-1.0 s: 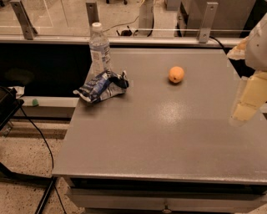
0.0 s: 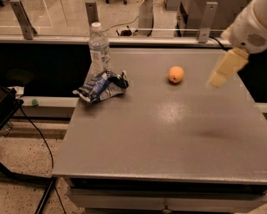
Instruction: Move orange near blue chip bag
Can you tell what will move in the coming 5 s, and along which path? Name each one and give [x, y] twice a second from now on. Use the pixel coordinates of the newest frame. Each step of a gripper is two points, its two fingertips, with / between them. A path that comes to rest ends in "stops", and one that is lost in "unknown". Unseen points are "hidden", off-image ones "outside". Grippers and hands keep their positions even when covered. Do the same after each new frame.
orange: [176, 74] [176, 74] [176, 74] [176, 74] [176, 74] [176, 75] [176, 75] [176, 73] [175, 66] [166, 77] [161, 79]
robot gripper: [211, 87]/[222, 36] [183, 72]/[197, 33] [174, 69]/[191, 33] [169, 75]/[186, 41] [166, 84]/[184, 52] [169, 83]/[181, 59] [171, 82]/[179, 66] [173, 79]/[177, 68] [174, 73]/[178, 60] [164, 85]/[169, 71] [159, 88]/[164, 71]

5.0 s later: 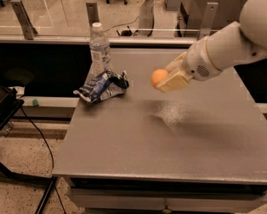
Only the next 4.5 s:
orange: [161, 79] [141, 86] [125, 96] [116, 110] [113, 108] [115, 100] [119, 98] [121, 99] stops
robot gripper: [159, 88]/[164, 71] [140, 95]/[144, 78] [125, 106]/[127, 87] [116, 120]/[118, 101] [112, 117]/[116, 99] [113, 109]/[118, 92] [116, 107]/[121, 91] [118, 111]/[125, 88] [118, 119]/[132, 76] [138, 106]/[156, 61]

